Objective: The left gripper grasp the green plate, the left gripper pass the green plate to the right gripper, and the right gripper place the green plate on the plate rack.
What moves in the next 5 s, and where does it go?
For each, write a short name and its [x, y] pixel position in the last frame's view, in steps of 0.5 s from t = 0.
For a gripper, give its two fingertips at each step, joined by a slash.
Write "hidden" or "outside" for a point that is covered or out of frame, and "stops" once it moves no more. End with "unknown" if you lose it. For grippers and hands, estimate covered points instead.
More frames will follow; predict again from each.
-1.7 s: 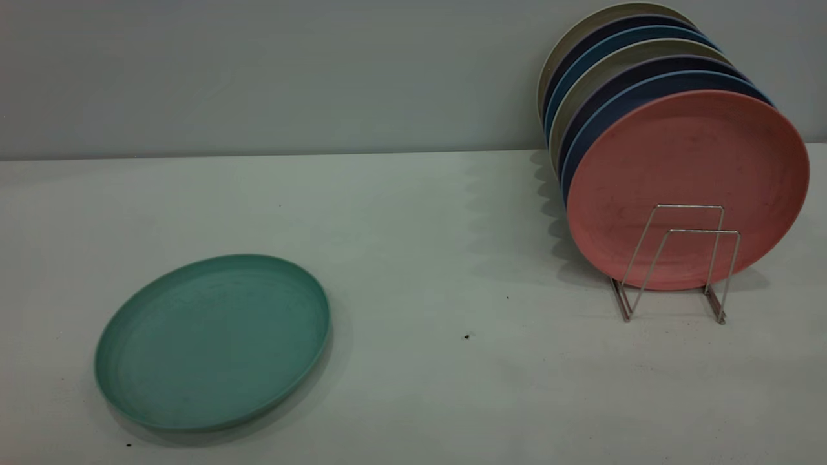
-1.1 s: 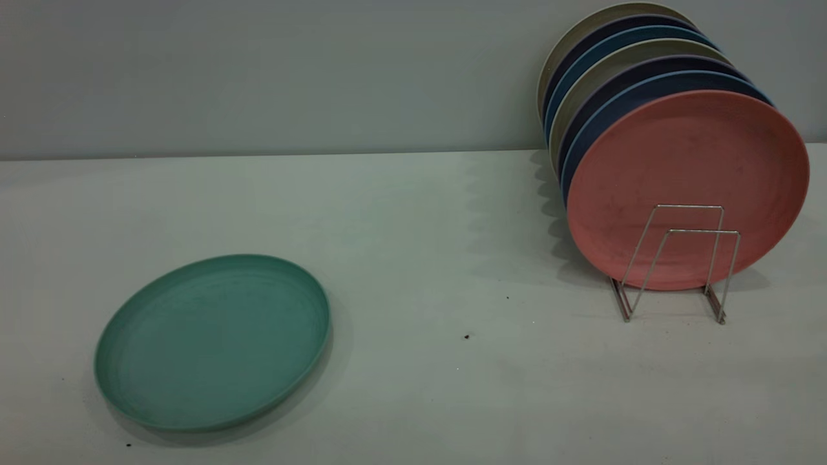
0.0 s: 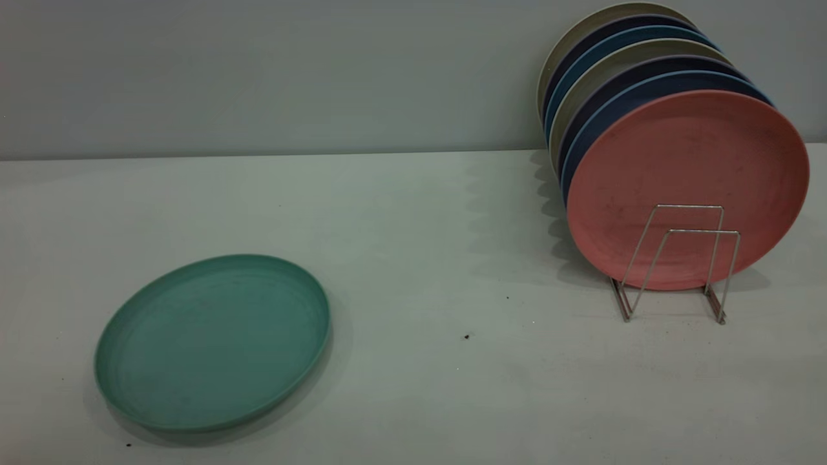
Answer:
green plate: [213, 342] [213, 342] [213, 342] [213, 342] [213, 342] [218, 342] [233, 339] [271, 303] [337, 279] [398, 264] [428, 251]
robot's left gripper: outside outside outside [12, 263]/[75, 250] [53, 346]/[110, 335] [95, 353]/[148, 335] [139, 355]/[154, 349] [178, 294]/[179, 293] [241, 262]/[242, 262] [306, 258]/[307, 258] [332, 243]/[336, 241]
robot's right gripper: outside outside outside [537, 177]/[584, 174] [493, 191]/[538, 192] [492, 190]/[537, 192] [490, 197]/[535, 201] [530, 189]/[569, 206] [480, 193]/[512, 220] [475, 192]/[507, 220] [497, 219]/[506, 226]

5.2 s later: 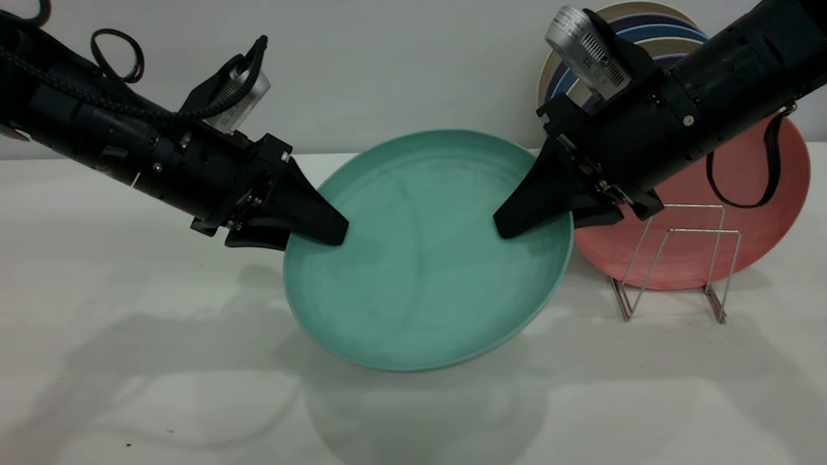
green plate: [429, 251] [442, 271] [513, 202] [644, 114] [699, 106] [705, 121] [707, 190] [706, 213] stops
robot's left gripper: [325, 247]/[345, 235] [320, 220]/[351, 196] [243, 174]/[268, 149] [243, 174]/[267, 148] [243, 174]/[267, 148] [243, 174]/[267, 148] [243, 174]/[267, 148] [217, 75]/[240, 41] outside outside outside
robot's right gripper: [503, 227]/[510, 231] [513, 238]/[518, 241] [555, 157]/[558, 153] [691, 27]/[691, 18] [756, 33]/[757, 24] [748, 61]/[749, 52] [739, 87]/[743, 59] outside outside outside outside

